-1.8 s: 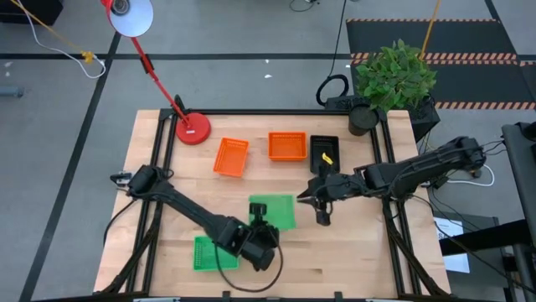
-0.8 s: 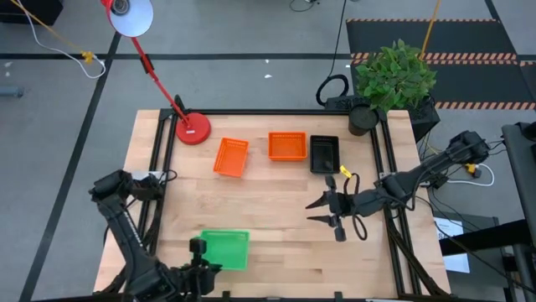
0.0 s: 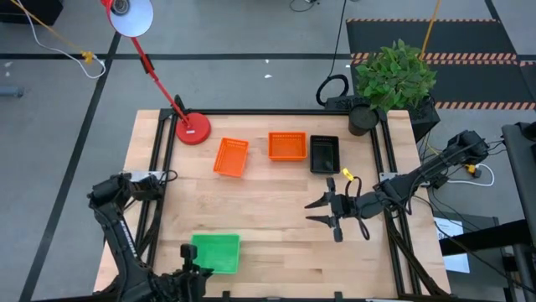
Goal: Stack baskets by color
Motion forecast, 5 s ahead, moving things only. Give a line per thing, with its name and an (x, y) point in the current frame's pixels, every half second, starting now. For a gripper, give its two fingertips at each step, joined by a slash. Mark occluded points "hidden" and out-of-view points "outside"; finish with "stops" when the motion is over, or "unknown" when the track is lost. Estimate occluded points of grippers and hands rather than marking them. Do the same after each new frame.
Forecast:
robot's left gripper: (213, 271)/(213, 272) (214, 271)/(214, 272) (213, 272)/(213, 273) (213, 267)/(213, 269) (210, 262)/(210, 264) (210, 257)/(210, 267) (204, 263)/(203, 271) (204, 266)/(203, 269) (204, 270)/(203, 272) (206, 267)/(205, 274) (207, 262)/(207, 273)

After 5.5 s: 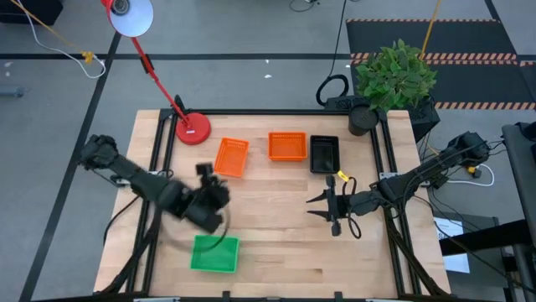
orange plastic basket: (231, 157) (231, 157) (231, 157) (234, 162) (236, 167) (249, 171) (267, 176) (275, 185) (275, 184) (277, 171) (281, 152)
robot's left gripper: (227, 183)/(228, 193) (233, 170)/(235, 178) (234, 171)/(235, 179) (234, 176)/(234, 177) (240, 173)/(240, 173) (250, 175)/(250, 175) (263, 182)/(263, 182) (267, 189)/(267, 189) (268, 188)/(268, 188) (262, 153)/(261, 164) (237, 135)/(240, 144)
robot's right gripper: (307, 210)/(306, 202) (307, 202)/(307, 194) (306, 196)/(306, 188) (301, 187)/(301, 180) (299, 175)/(300, 168) (297, 166)/(298, 158) (295, 180)/(294, 172) (286, 193)/(284, 186) (284, 191)/(284, 190) (287, 180)/(287, 179) (291, 165)/(291, 164)

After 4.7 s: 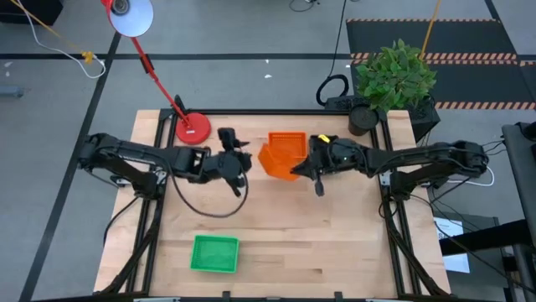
orange plastic basket: (280, 161) (281, 145) (284, 124) (285, 133) (287, 137) (288, 141) stops
robot's left gripper: (251, 143)/(252, 155) (233, 132)/(236, 139) (240, 134)/(241, 138) (239, 136)/(241, 141) (239, 136)/(241, 140) (240, 135)/(242, 140) (240, 135)/(242, 140) (240, 135)/(242, 140) (240, 135)/(242, 140) (243, 137)/(244, 142) (245, 138)/(246, 143)
robot's right gripper: (289, 172)/(289, 171) (289, 156)/(289, 155) (290, 137)/(290, 137) (285, 143)/(285, 142) (289, 148)/(289, 148) (287, 152)/(287, 151) (289, 150)/(289, 149) (288, 151)/(288, 147) (299, 152)/(300, 146) (308, 151)/(308, 150) (307, 150)/(307, 150)

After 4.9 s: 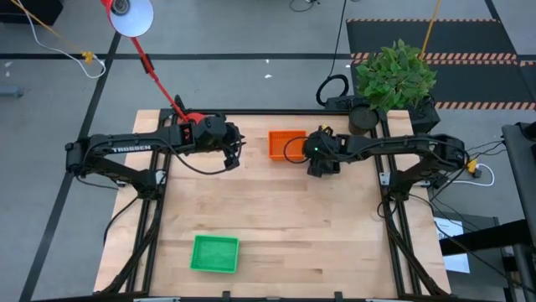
robot's left gripper: (245, 138)/(246, 143) (245, 138)/(246, 143) (249, 135)/(250, 140) (252, 156)/(252, 156) (240, 164)/(241, 164) (228, 162)/(229, 163) (227, 171)/(227, 171) (225, 176)/(225, 176) (224, 175)/(224, 175) (222, 174)/(222, 174) (217, 172)/(217, 173)
robot's right gripper: (307, 150)/(307, 150) (305, 149)/(305, 149) (307, 155)/(307, 155) (320, 159)/(320, 159) (327, 167)/(327, 166) (331, 170)/(331, 170) (334, 170)/(334, 170) (336, 170)/(336, 170) (335, 171)/(335, 171) (335, 175)/(335, 175) (334, 178)/(334, 178)

